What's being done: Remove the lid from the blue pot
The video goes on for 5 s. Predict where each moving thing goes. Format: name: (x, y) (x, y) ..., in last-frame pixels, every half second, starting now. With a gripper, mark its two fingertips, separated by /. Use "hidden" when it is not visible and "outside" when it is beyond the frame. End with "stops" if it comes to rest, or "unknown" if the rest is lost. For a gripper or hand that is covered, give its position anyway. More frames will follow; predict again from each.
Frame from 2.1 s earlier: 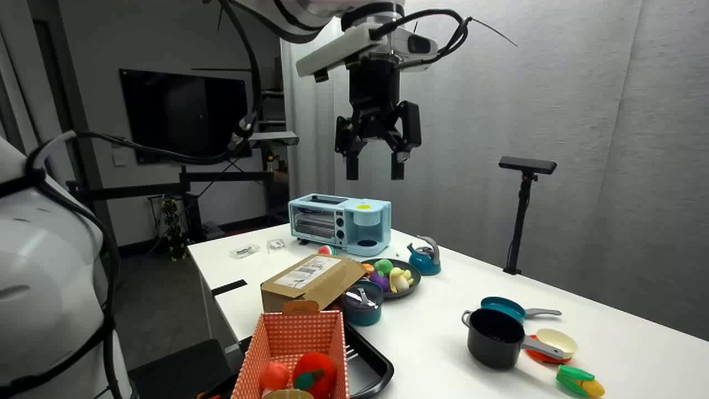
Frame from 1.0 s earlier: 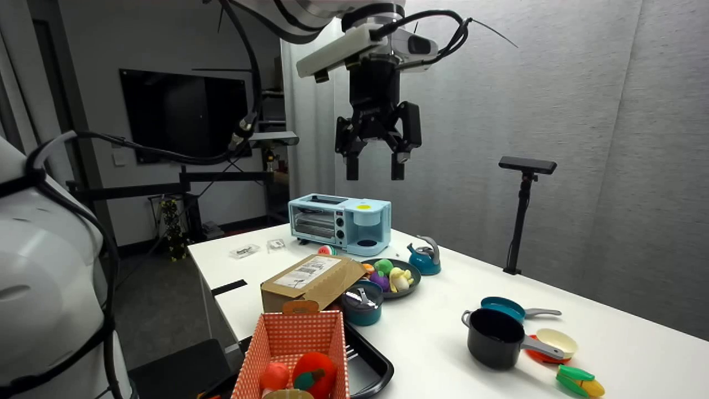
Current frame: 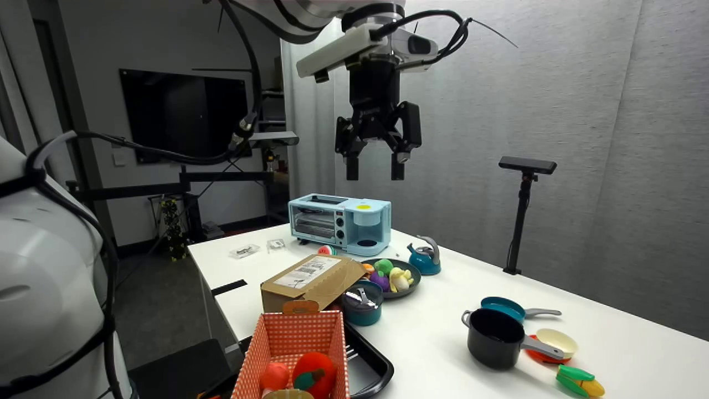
gripper: (398, 179)/(356, 180) (398, 179)/(356, 180) (398, 179)/(356, 180) (398, 179)/(356, 180) (398, 182)/(356, 182) (396, 192)/(354, 191) (397, 219)/(356, 215) (386, 238)/(347, 233) (378, 254)/(341, 250) (383, 265)/(347, 261) (391, 274)/(355, 271)

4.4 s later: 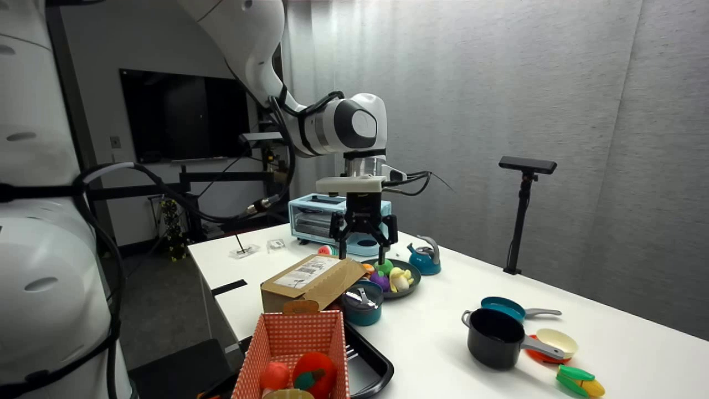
glass pot lid: (362, 296) (362, 296) (362, 296) (362, 296) (362, 296) (362, 296) (362, 296) (364, 297) (374, 299) (384, 300) (389, 306)
gripper: (381, 263)/(345, 259) (390, 273)/(354, 269) (392, 278)/(358, 277) (387, 275)/(354, 276) (383, 282)/(351, 281) (380, 287)/(349, 287) (384, 292)/(352, 294) (387, 300)/(362, 303) (389, 303)/(378, 304) (393, 305)/(390, 305) (400, 293)/(396, 293)

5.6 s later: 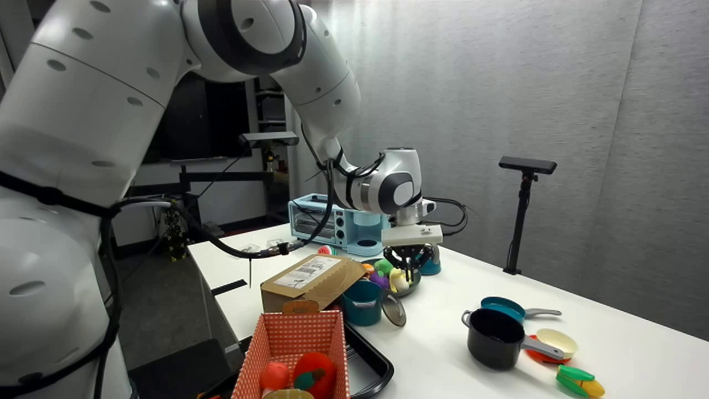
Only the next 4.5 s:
gripper: (412, 279)/(408, 279) (414, 268)/(410, 268) (409, 268)/(405, 267) (393, 270)/(389, 269) (388, 261)/(384, 260) (380, 256)/(376, 255) (379, 255)/(363, 250) (386, 250)/(354, 240) stops

